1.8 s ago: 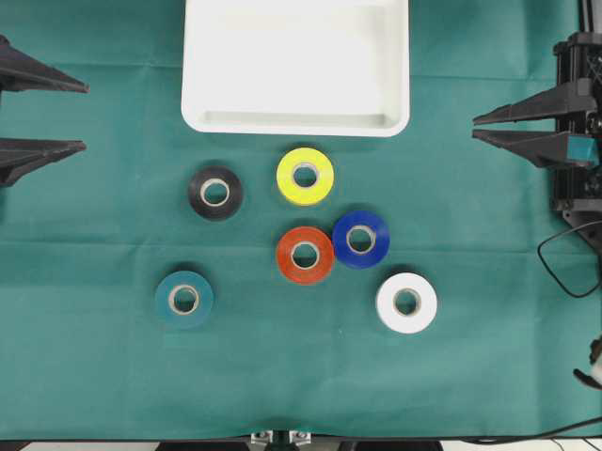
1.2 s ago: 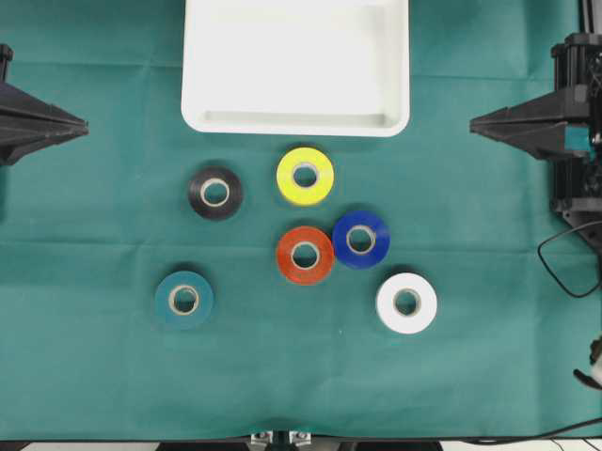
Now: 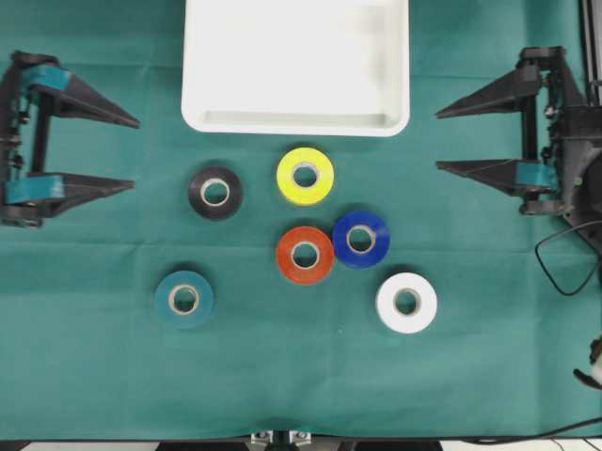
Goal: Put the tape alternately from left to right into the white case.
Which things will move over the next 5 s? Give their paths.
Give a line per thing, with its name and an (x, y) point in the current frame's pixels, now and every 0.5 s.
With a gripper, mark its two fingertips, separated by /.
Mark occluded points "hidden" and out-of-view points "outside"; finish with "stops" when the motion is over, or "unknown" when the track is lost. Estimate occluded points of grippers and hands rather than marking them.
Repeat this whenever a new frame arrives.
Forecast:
robot's left gripper: (137, 129)/(130, 184) (169, 145)/(165, 195) (189, 156)/(187, 203) (194, 161)/(193, 207) stops
robot's right gripper: (442, 172)/(440, 109) (410, 179)/(410, 121) (389, 186)/(391, 131) (375, 191)/(378, 138) (379, 203)/(379, 150) (382, 223)/(381, 170) (369, 230)/(369, 180) (360, 235)/(361, 188) (357, 237)/(358, 192) (355, 224)/(356, 208) (355, 225)/(356, 208)

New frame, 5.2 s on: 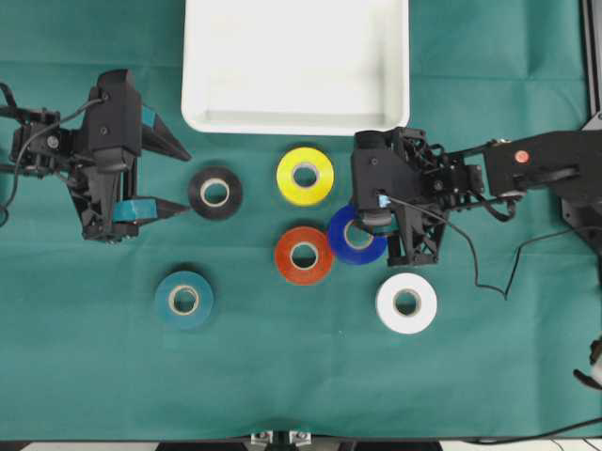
blue tape roll: (357, 234) (349, 217) (325, 141) (319, 99) (313, 57) (308, 15) (306, 24) stops
robot's right gripper: (354, 222)/(354, 204) (344, 203)/(345, 185) (323, 126)/(326, 108) (305, 62)/(310, 45) (312, 9)/outside outside (306, 7)/outside (302, 14)/outside (301, 35)/outside (298, 98)/(309, 45) (305, 159)/(309, 103)

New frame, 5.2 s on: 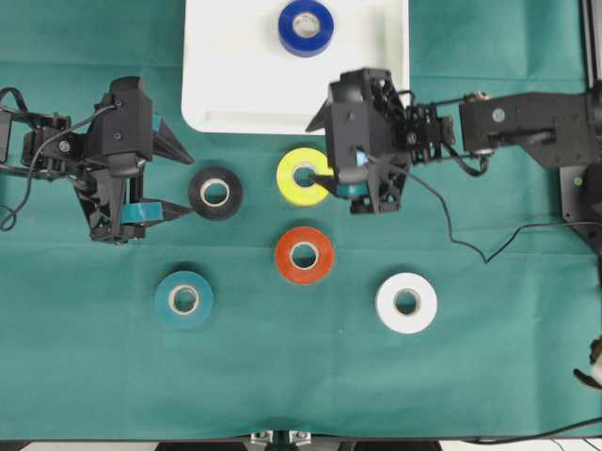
robot's left gripper: (193, 166)/(192, 210) (192, 166)/(193, 210) (192, 168)/(194, 211) (207, 189)/(209, 230) (216, 194)/(219, 233) (224, 191)/(228, 230) (221, 193)/(226, 232) (220, 207)/(221, 213) (219, 208)/(220, 212) (219, 225)/(219, 229) (219, 224)/(219, 228)
robot's right gripper: (311, 180)/(311, 124) (327, 216)/(321, 161) (330, 218)/(324, 163) stops

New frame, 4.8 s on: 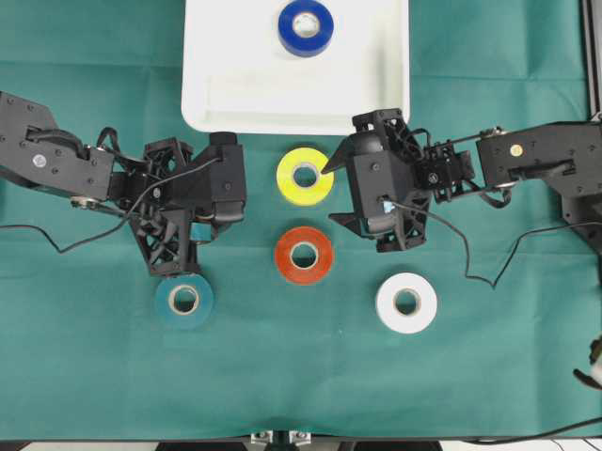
black tape roll: (209, 203) (217, 193) (224, 142) (221, 94) (231, 76) (235, 74) (239, 73) (258, 94) stops
robot's left gripper: (218, 224)/(218, 228) (226, 212)/(227, 217) (232, 158)/(233, 163) (230, 109)/(230, 114) (244, 92)/(245, 97) (248, 87)/(248, 92) (247, 82)/(249, 97) (246, 76)/(250, 103) (247, 79)/(251, 107) (242, 112)/(243, 140) (232, 157)/(230, 186)

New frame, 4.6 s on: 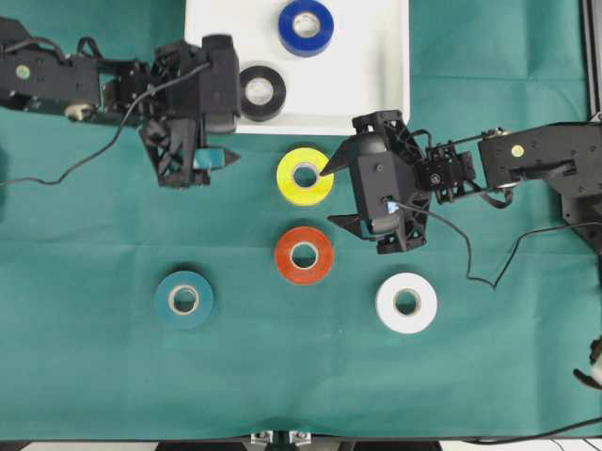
robot's left gripper: (239, 121)/(240, 149) (230, 165)/(228, 193) (220, 187)/(216, 215) stops
robot's right gripper: (332, 223)/(325, 169) (332, 223)/(325, 169) (332, 224)/(325, 169) (332, 225)/(325, 170) (355, 254)/(345, 200) (390, 281)/(379, 227) (407, 297)/(395, 244) (411, 301)/(400, 248) (407, 302)/(399, 251) (401, 304)/(394, 254) (398, 289)/(395, 271)

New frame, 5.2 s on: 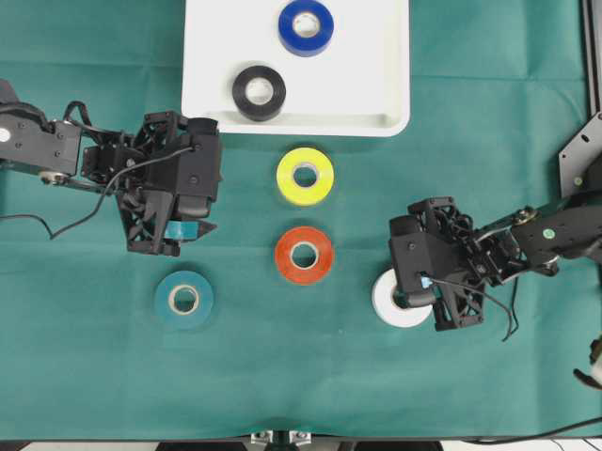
white tape roll: (403, 297) (399, 296) (395, 290) (385, 251) (373, 200) (372, 135) (370, 85) (365, 76) (359, 76) stops
robot's right gripper: (398, 288)/(396, 270) (391, 288)/(389, 269) (393, 284)/(390, 265) (380, 242)/(380, 223) (368, 188)/(371, 170) (371, 121)/(376, 102) (368, 71)/(374, 54) (365, 61)/(372, 43) (363, 66)/(374, 39) (359, 77)/(378, 27) (359, 76)/(378, 28)

